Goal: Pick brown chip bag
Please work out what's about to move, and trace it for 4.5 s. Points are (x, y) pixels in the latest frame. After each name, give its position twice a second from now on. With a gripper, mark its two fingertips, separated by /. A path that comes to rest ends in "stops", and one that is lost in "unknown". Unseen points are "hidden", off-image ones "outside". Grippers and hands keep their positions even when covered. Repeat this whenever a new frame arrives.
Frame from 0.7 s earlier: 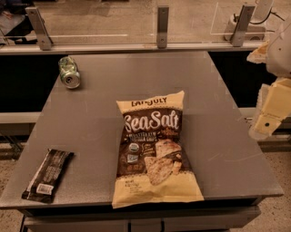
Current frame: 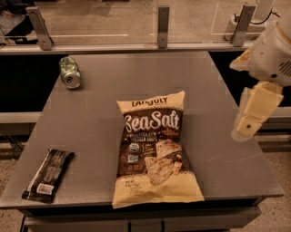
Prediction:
brown sea salt chip bag: (154, 152) (154, 152) (154, 152) (154, 152) (154, 152) (154, 153) (156, 148) (161, 140) (167, 127) (170, 113)
robot gripper: (238, 138)/(231, 67) (197, 149)/(189, 79) (175, 156)/(166, 87) (166, 159)/(157, 92) (162, 156)/(157, 97) (160, 147)/(159, 114) (159, 136)/(159, 120) (163, 122)/(163, 115) (172, 107)/(172, 101) (177, 94)/(176, 88)

